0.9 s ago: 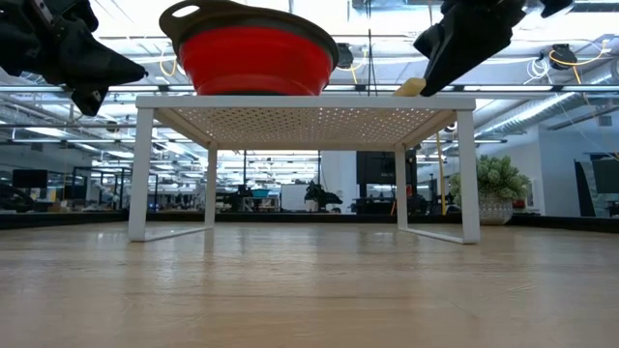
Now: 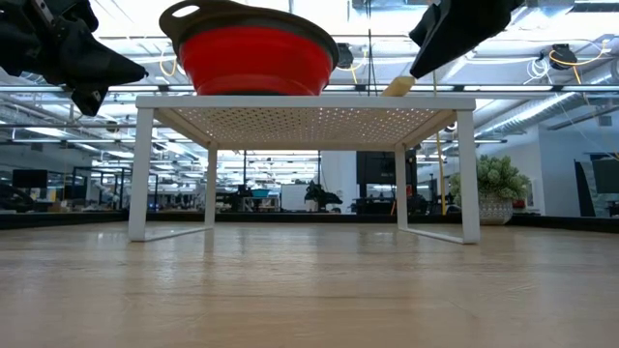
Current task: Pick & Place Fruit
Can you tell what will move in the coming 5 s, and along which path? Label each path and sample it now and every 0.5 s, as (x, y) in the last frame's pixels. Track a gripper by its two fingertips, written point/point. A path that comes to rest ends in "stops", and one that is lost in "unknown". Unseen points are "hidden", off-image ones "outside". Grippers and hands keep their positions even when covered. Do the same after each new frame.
yellow wooden block: (394, 91) (393, 91) (390, 91) (378, 91) (366, 91) (357, 91) stops
robot's left gripper: (145, 73)/(145, 71) (145, 73)/(145, 71) (146, 73)/(145, 71) (145, 73)/(145, 71) (146, 71)/(145, 69) (147, 62)/(146, 60) (147, 63)/(146, 60) (144, 67)/(143, 65) (130, 54)/(129, 52) (124, 55)/(123, 53) (124, 55)/(123, 53)
robot's right gripper: (412, 78)/(412, 78) (416, 82)/(416, 82) (409, 78)/(409, 78) (392, 90)/(392, 90) (380, 79)/(380, 79) (374, 85)/(374, 85) (374, 72)/(374, 72) outside outside outside (565, 10)/(565, 10)

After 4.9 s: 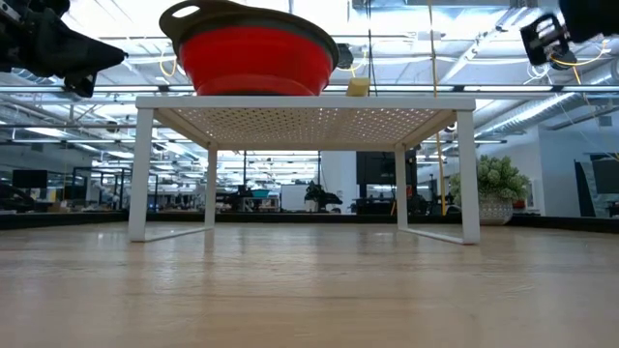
robot's left gripper: (124, 55)/(123, 53) (122, 53)/(120, 51) (125, 63)/(123, 62) (136, 78)/(135, 77) (140, 80)/(139, 79) stops
robot's right gripper: outside (577, 11)/(577, 11) (590, 17)/(590, 17) (580, 70)/(580, 70) (572, 70)/(572, 70) stops

